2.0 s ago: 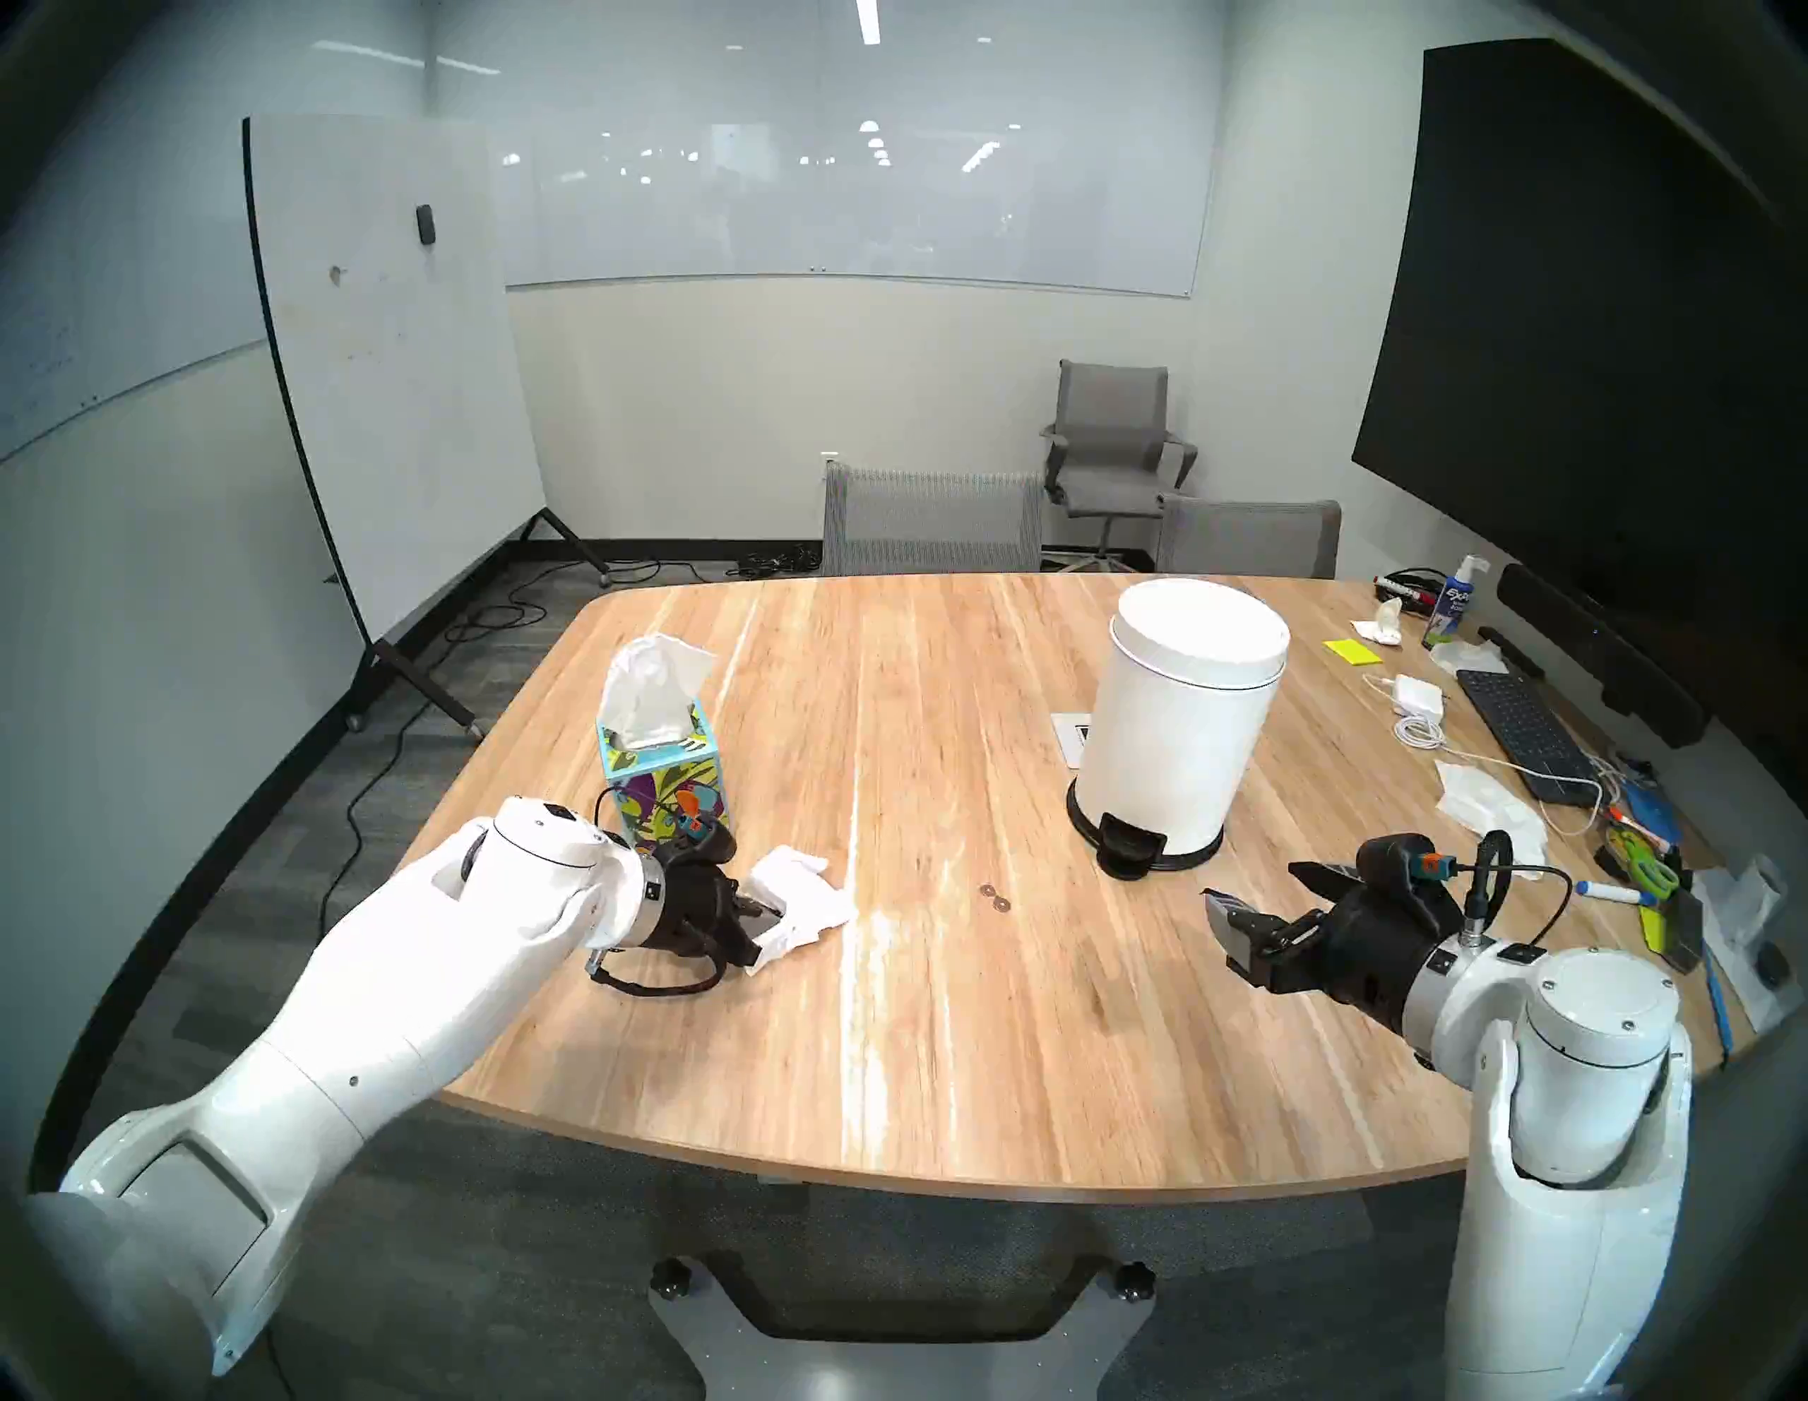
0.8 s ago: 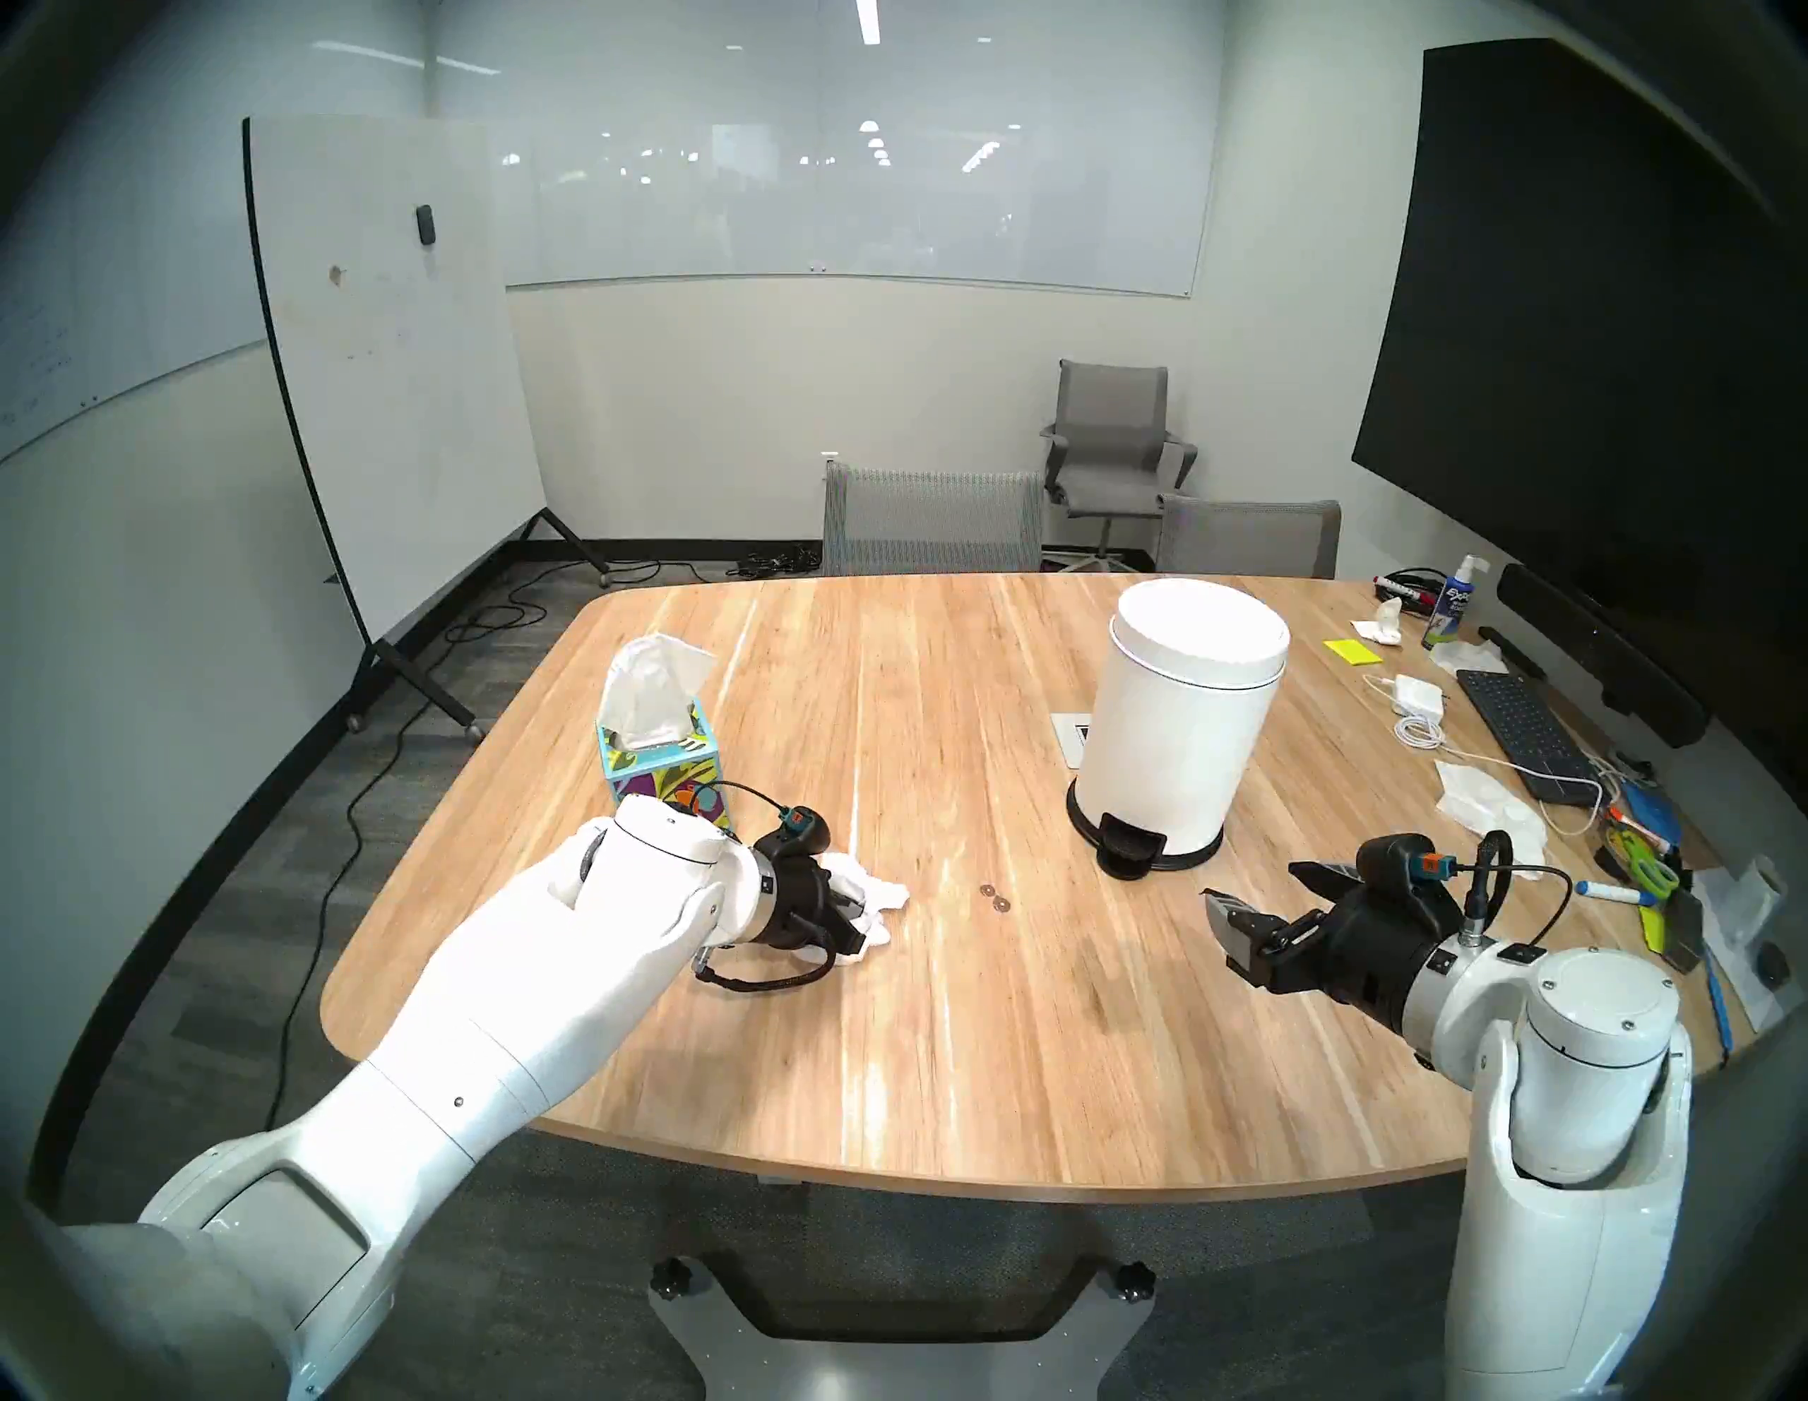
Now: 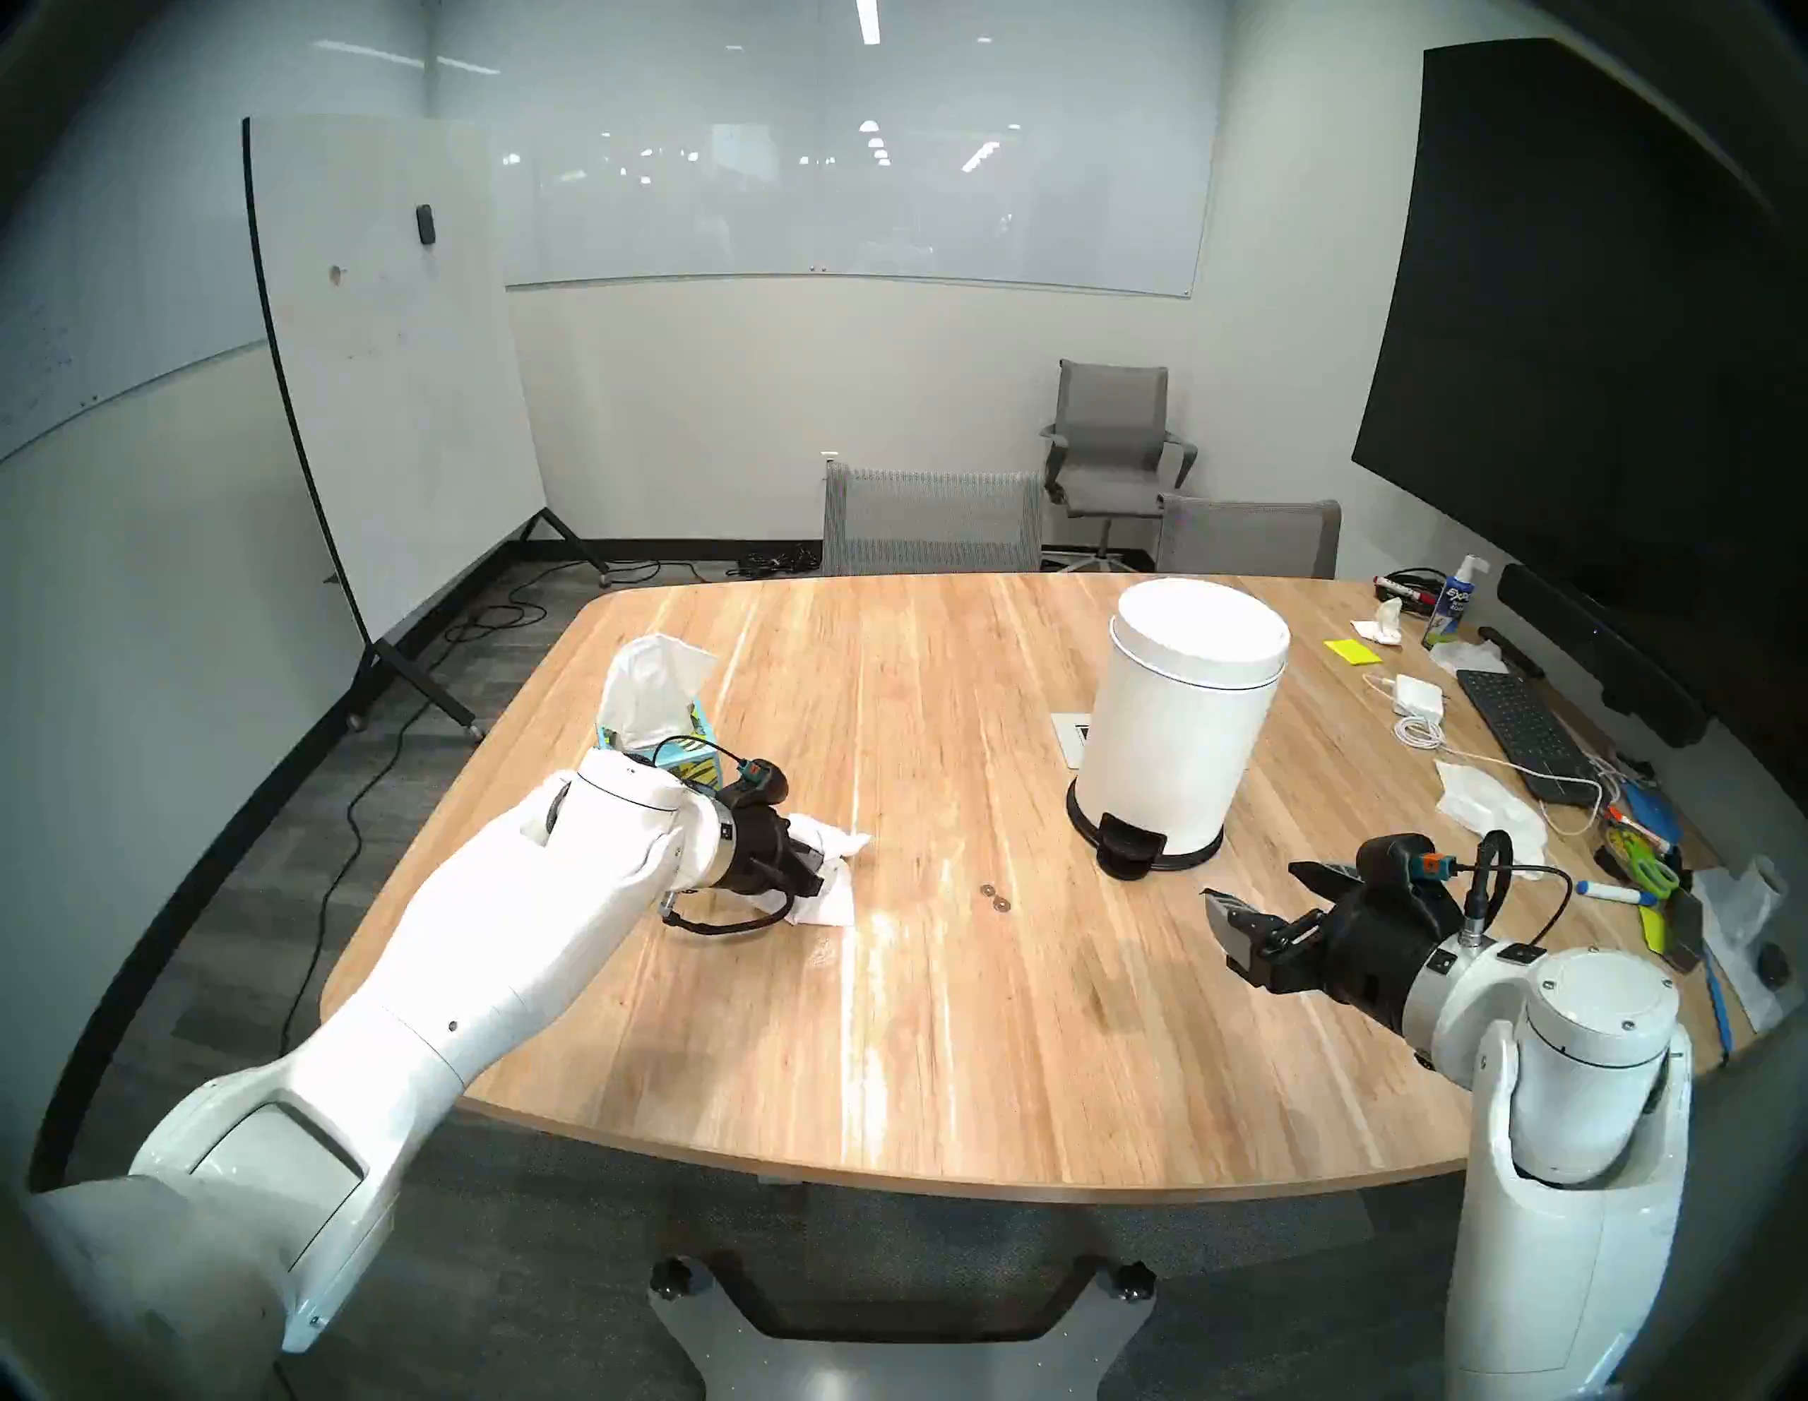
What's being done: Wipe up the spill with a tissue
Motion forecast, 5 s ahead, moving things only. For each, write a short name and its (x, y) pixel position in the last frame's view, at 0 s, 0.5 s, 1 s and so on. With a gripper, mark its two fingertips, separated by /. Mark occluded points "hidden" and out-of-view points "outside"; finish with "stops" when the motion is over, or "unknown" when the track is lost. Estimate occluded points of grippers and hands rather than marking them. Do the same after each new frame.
white tissue: (814, 870) (815, 850) (824, 826) (852, 811) (891, 811) (930, 811) (954, 819) (975, 830) (986, 845) stops
robot's left gripper: (822, 855)/(824, 856) (815, 830)/(817, 831) (820, 797)/(822, 799) (856, 772)/(858, 773) (898, 773)/(900, 774) (933, 785)/(936, 786) (956, 795)/(958, 796) (981, 804)/(984, 805) (992, 818)/(995, 820) stops

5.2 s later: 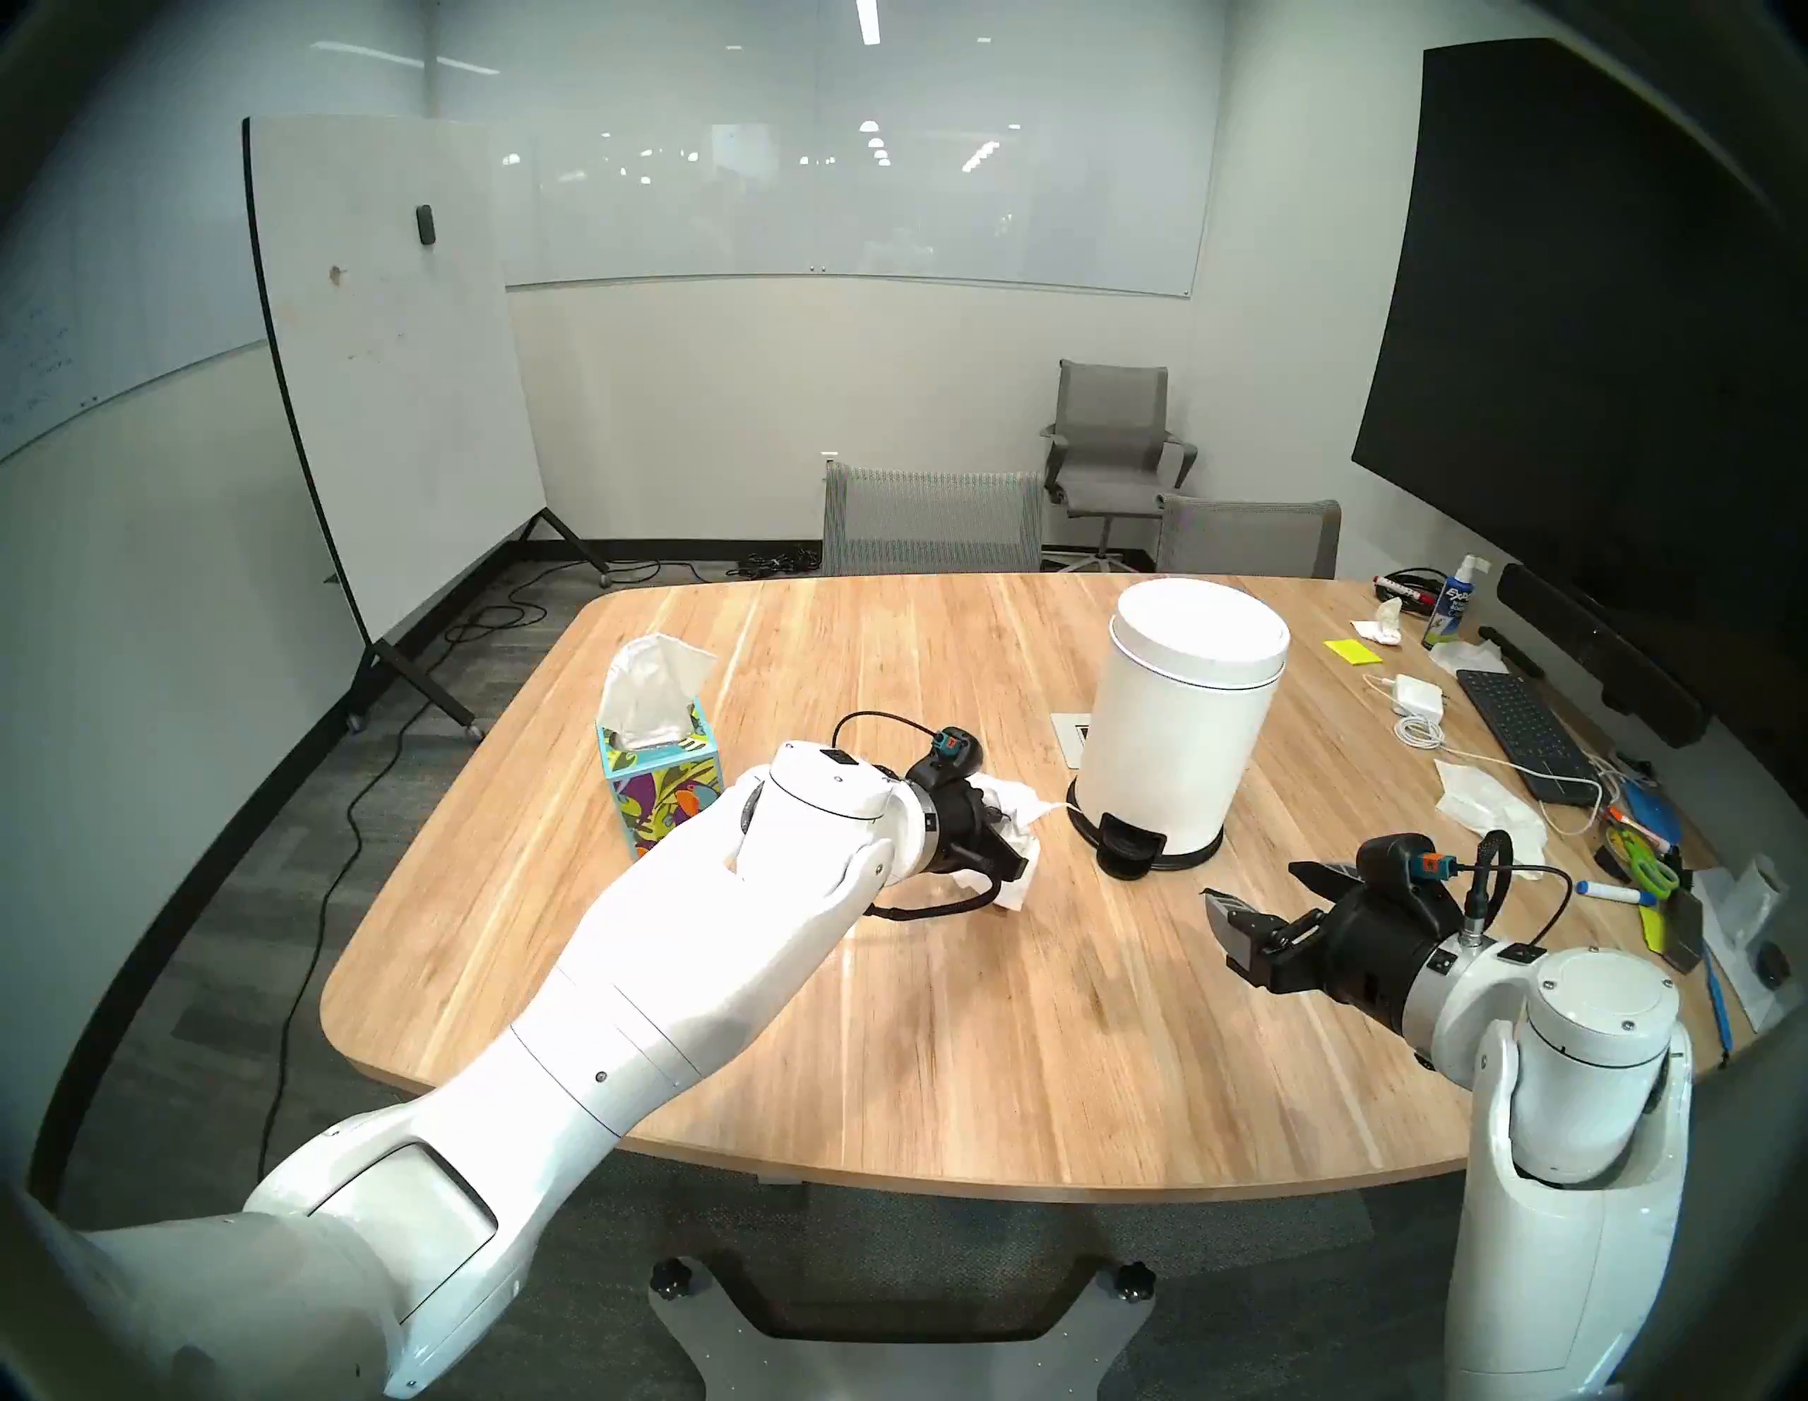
robot's left gripper: (1005, 814)/(1007, 816) (1021, 808)/(1024, 809) (998, 817)/(1001, 819) (1015, 814)/(1017, 816) (995, 844)/(997, 845) (1002, 834)/(1004, 836) (985, 871)/(987, 872) (960, 845)/(1021, 885) (955, 816)/(1017, 857) (963, 813)/(1026, 856) (987, 815)/(1050, 855)

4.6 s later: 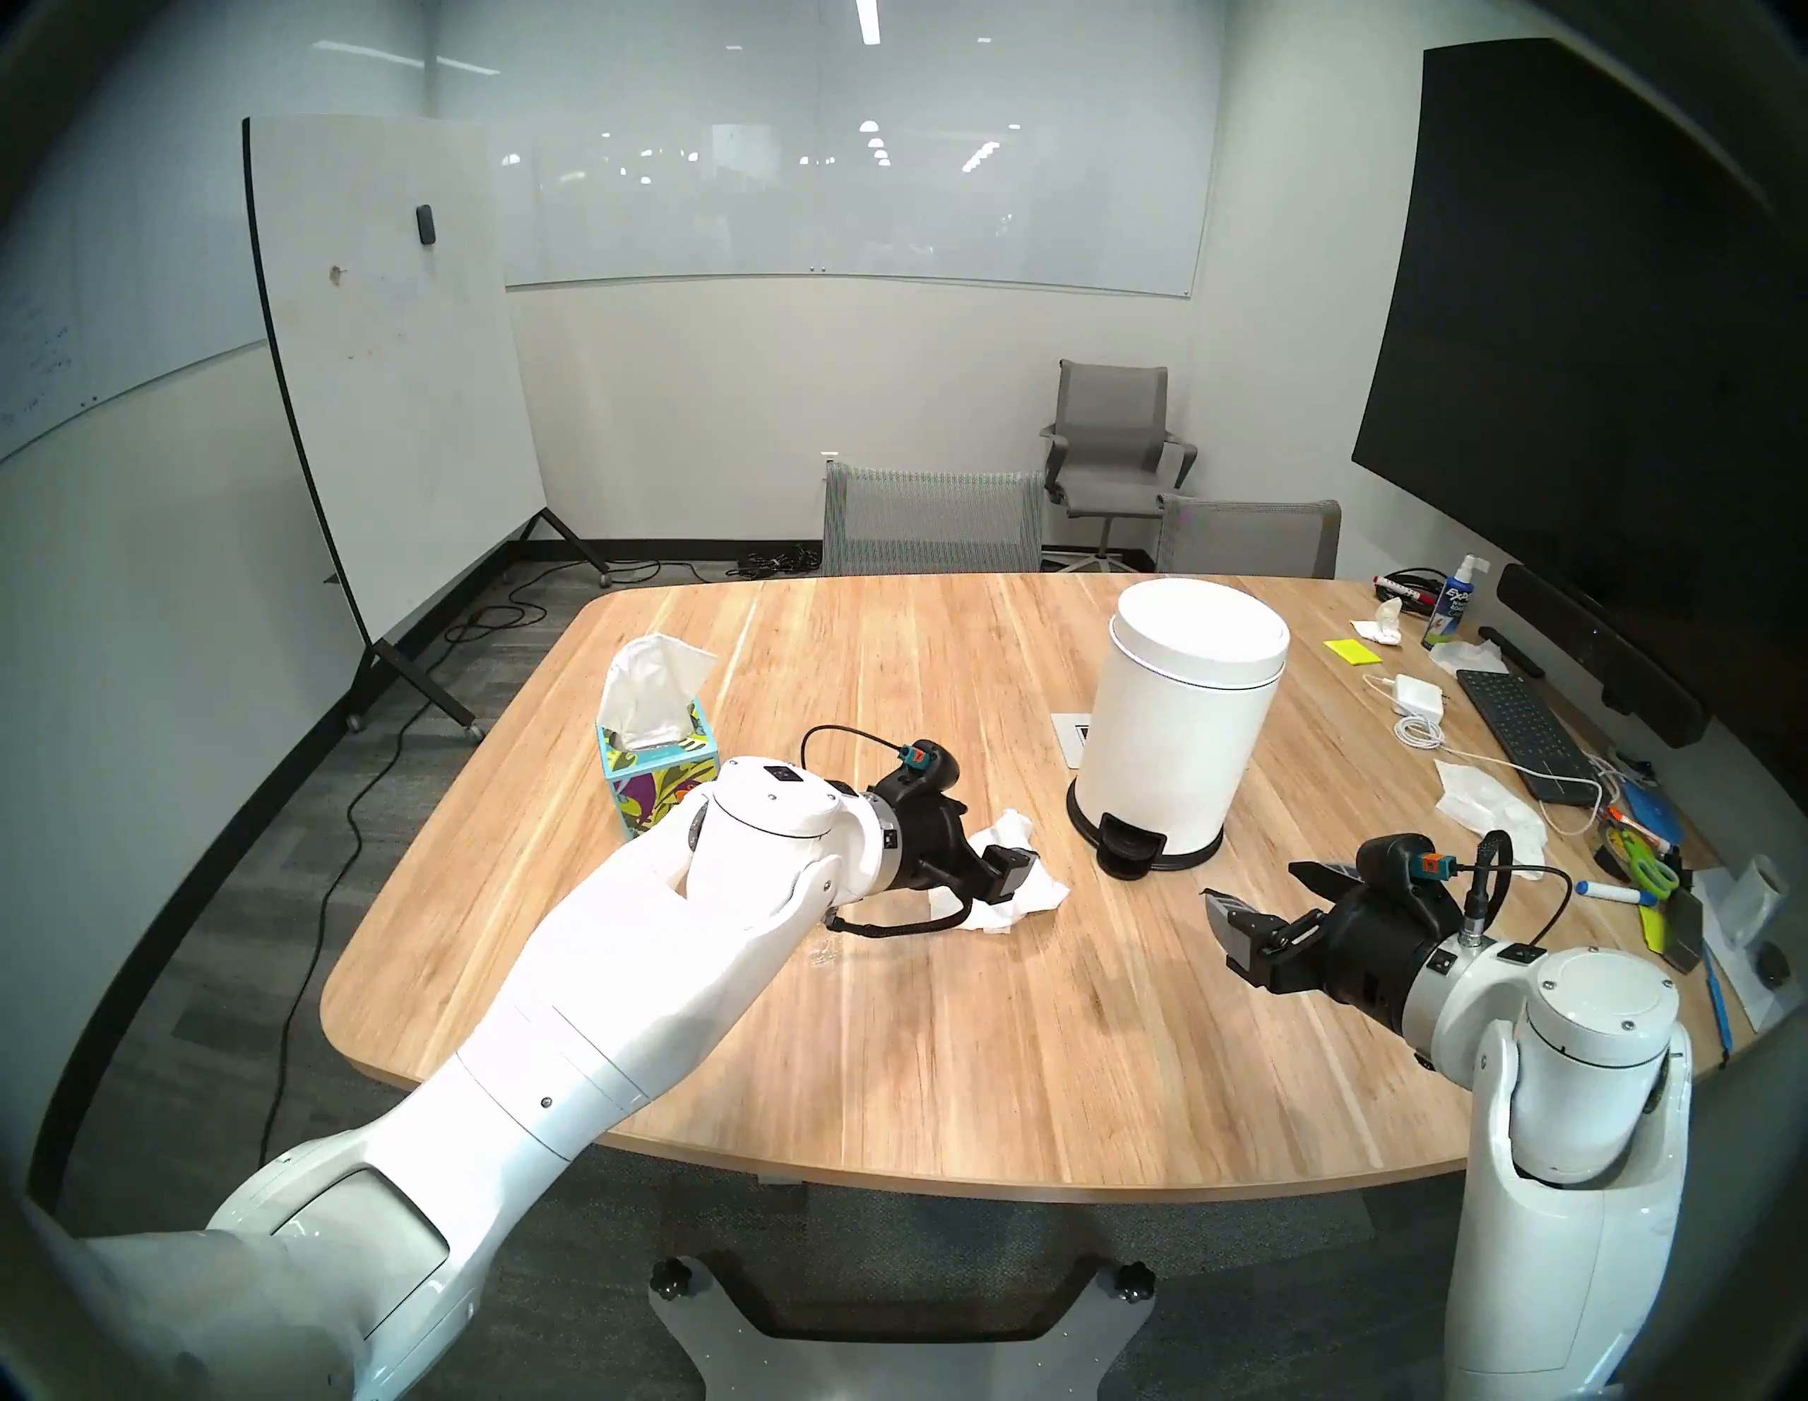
robot's left gripper: (971, 809)/(1034, 851) (988, 820)/(1051, 859) (1009, 821)/(1071, 861) (1019, 821)/(1074, 856) (1028, 837)/(1047, 849) (1011, 864)/(1013, 865) (987, 893)/(988, 895) (992, 908)/(994, 910) (1019, 890)/(1021, 891) (1011, 875)/(1013, 877) (947, 861)/(949, 862)

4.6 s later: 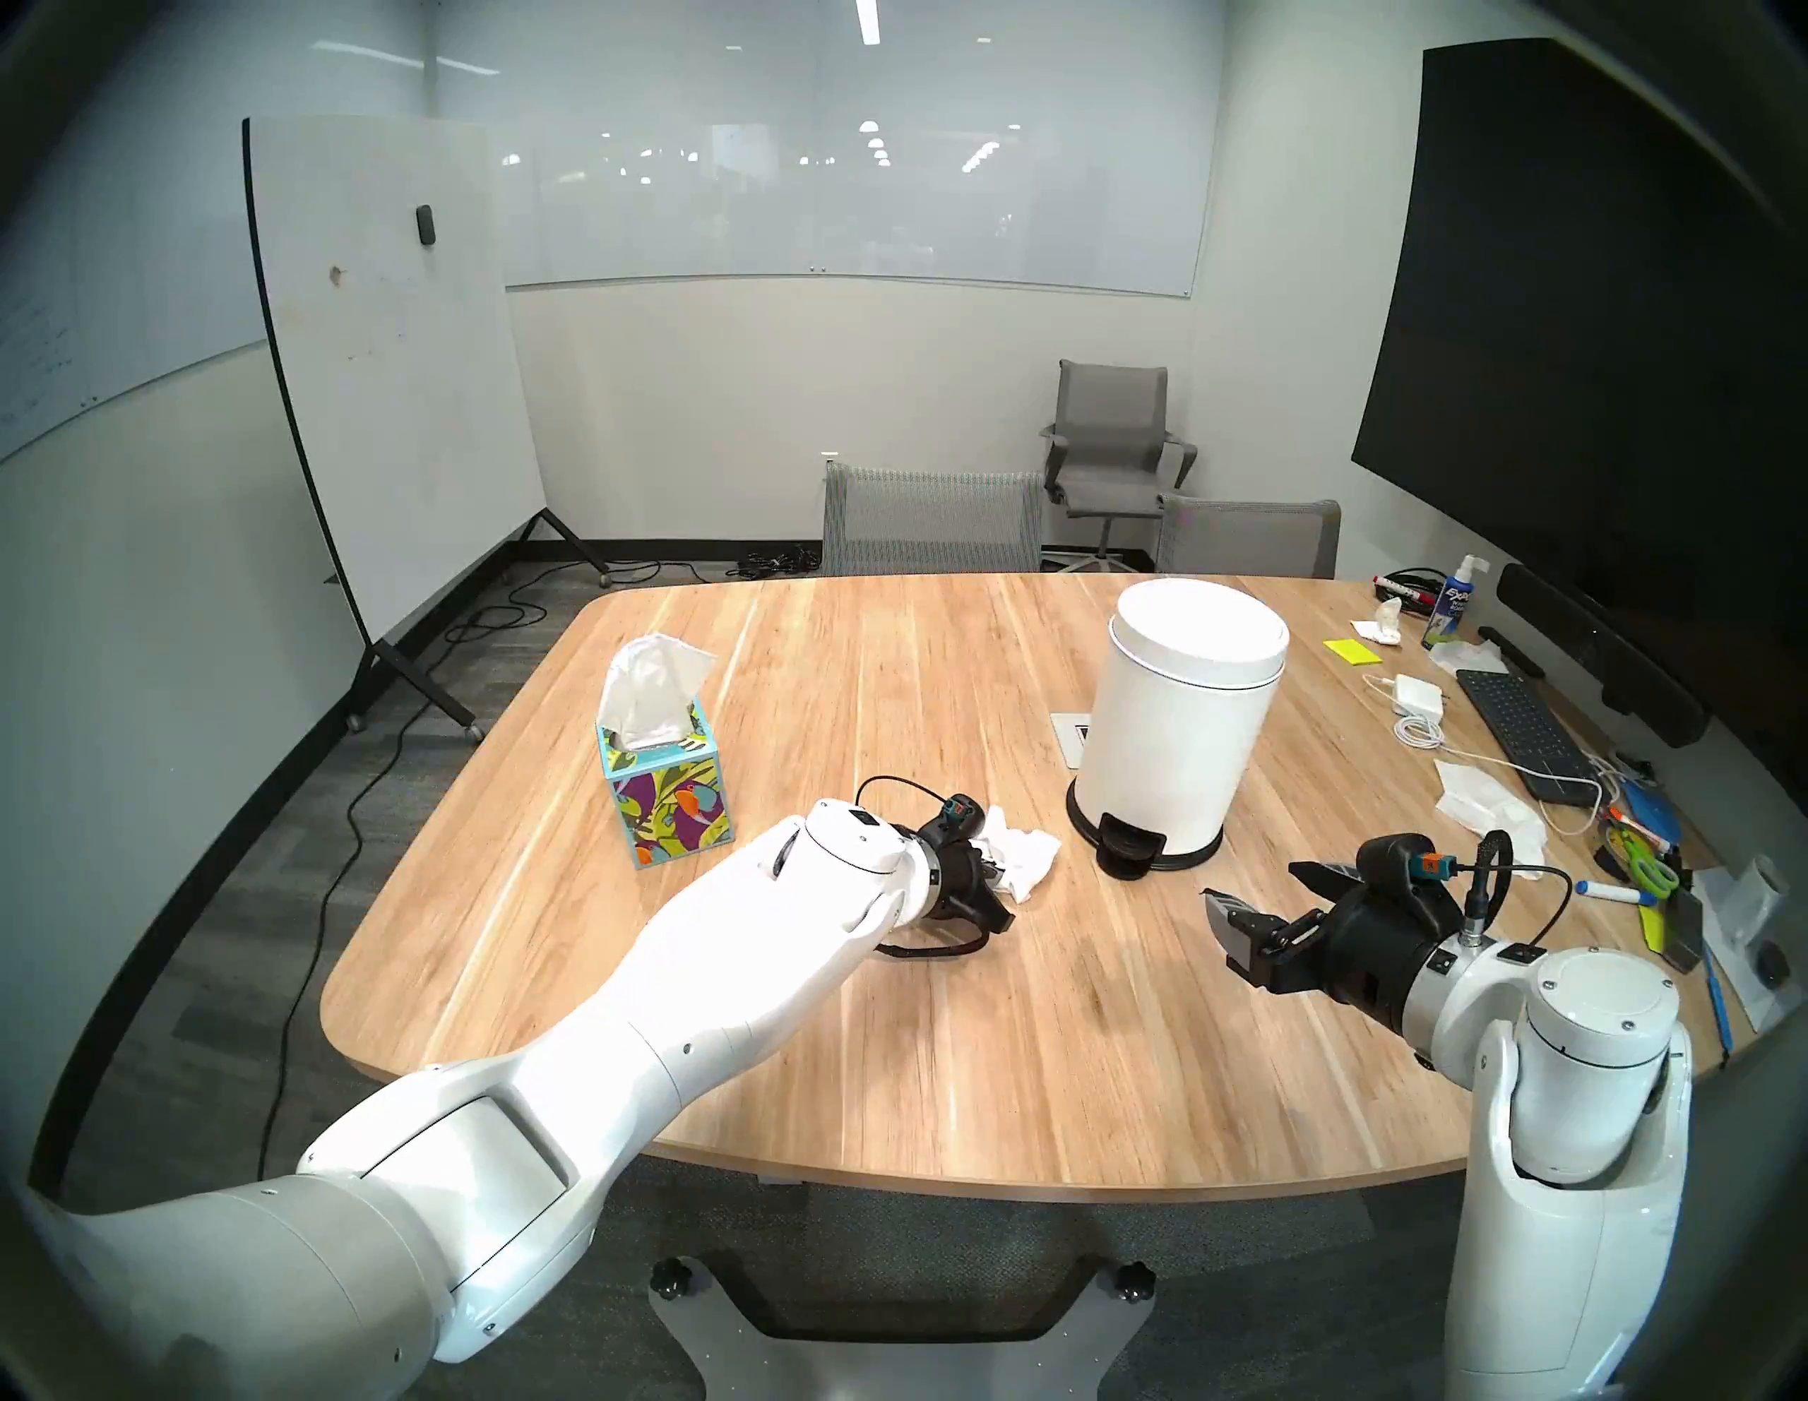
white tissue: (1009, 856) (1000, 874) (992, 892) (983, 910) (1011, 895) (1030, 874) (1020, 859) (998, 846) (975, 833) (941, 847) (903, 864)
robot's left gripper: (999, 870)/(1001, 871) (940, 866)/(941, 868) (932, 909)/(934, 910) (967, 929)/(968, 931) (1007, 919)/(1009, 921) (1016, 886)/(1018, 887) (1031, 869)/(1033, 871) (1027, 849)/(1029, 850) (970, 832)/(972, 834) (928, 856)/(930, 858) (878, 870)/(880, 872)

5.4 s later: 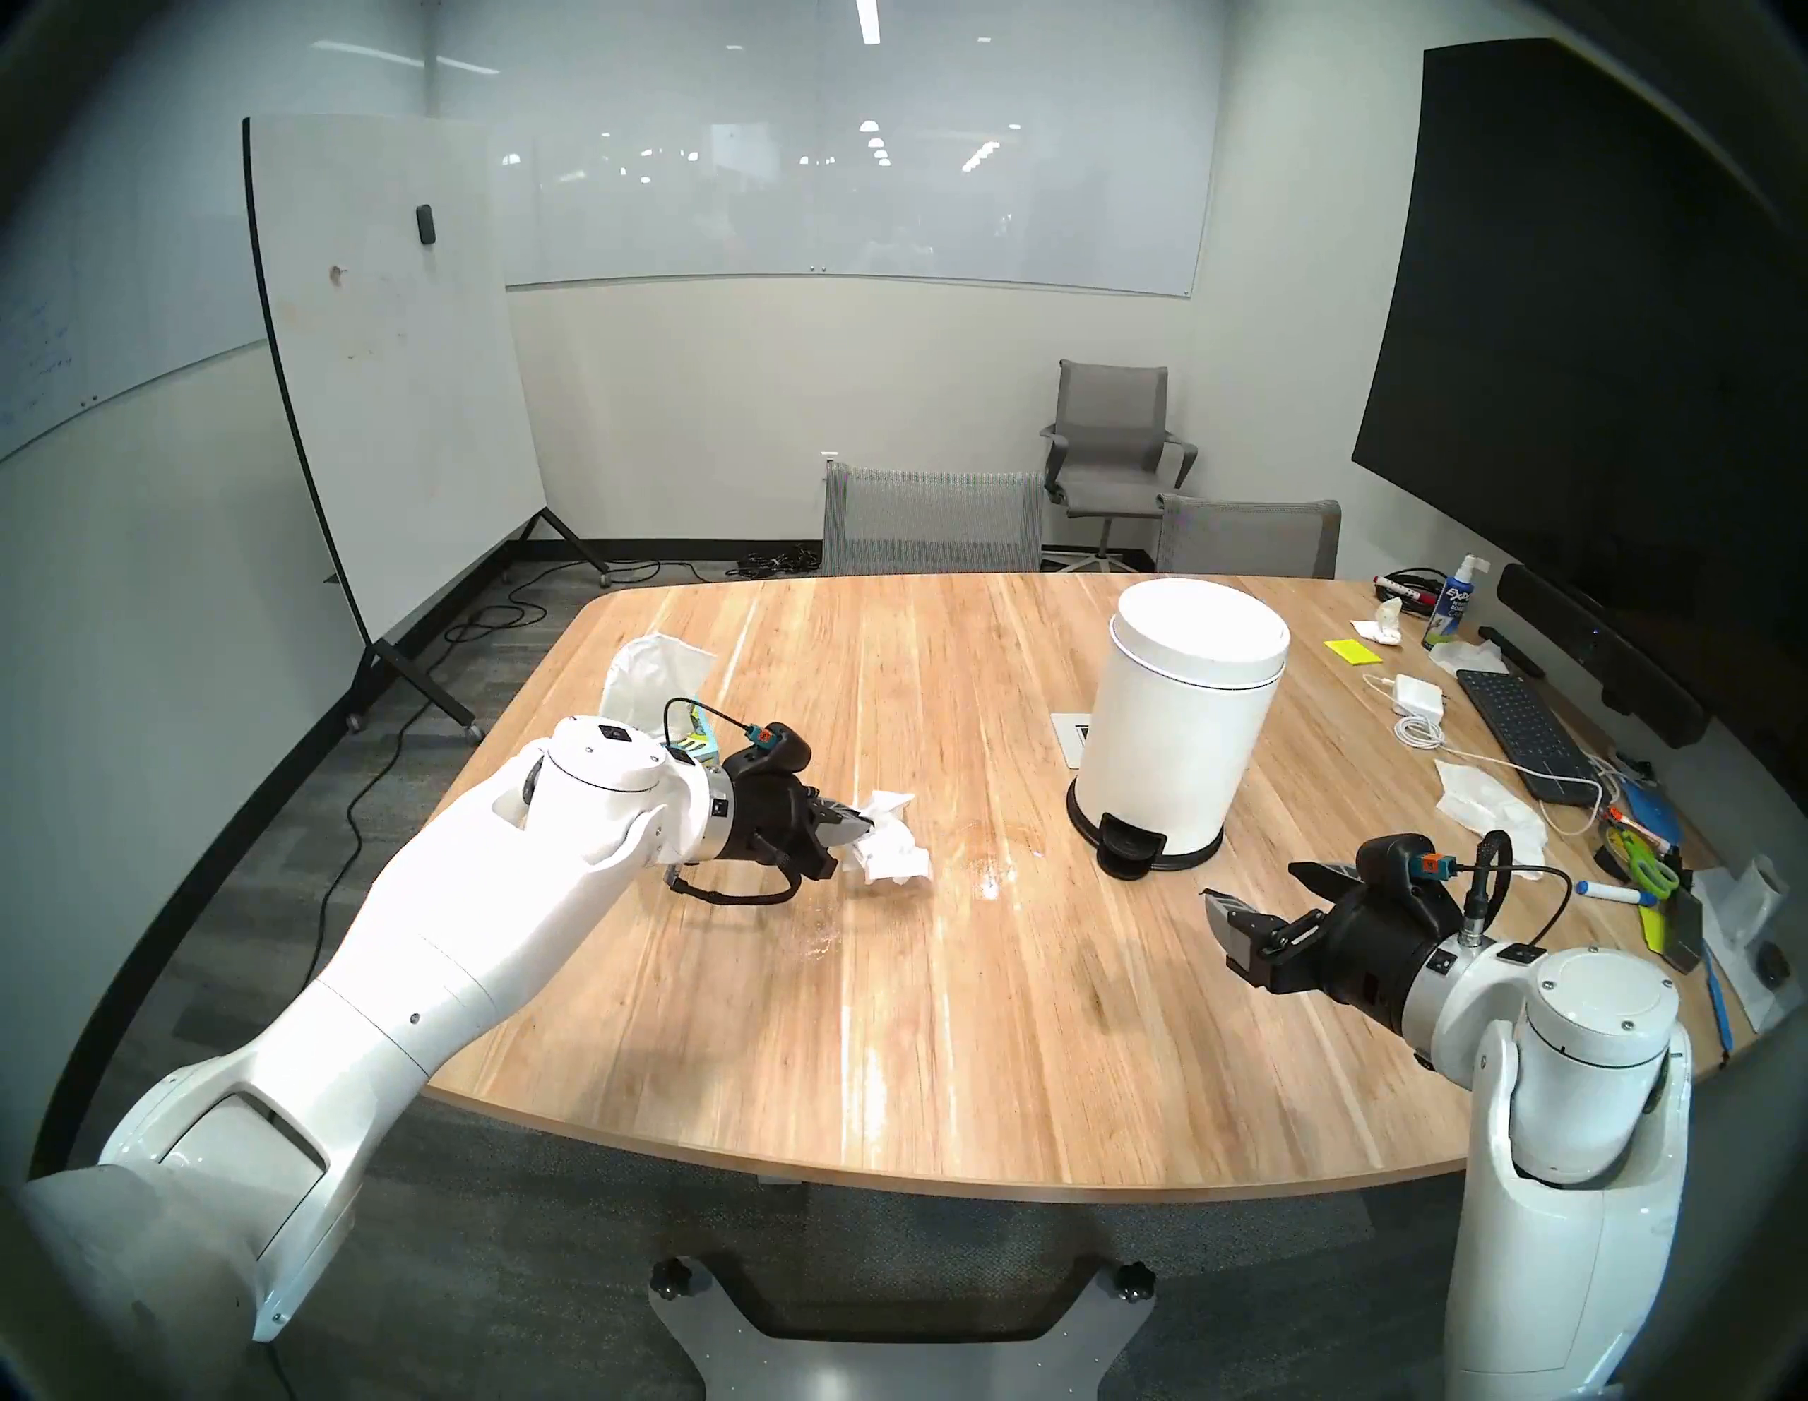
white tissue: (887, 842) (867, 796) stops
robot's left gripper: (870, 821)/(872, 823) (846, 777)/(848, 778) stops
robot's right gripper: (1286, 869)/(1205, 895) (1286, 869)/(1205, 894) (1286, 869)/(1205, 894) (1286, 869)/(1205, 894) (1286, 869)/(1205, 894) (1286, 869)/(1205, 894) (1271, 868)/(1196, 897) (1210, 869)/(1175, 884) (1178, 868)/(1176, 869) (1174, 863)/(1172, 864) (1150, 863)/(1148, 863)

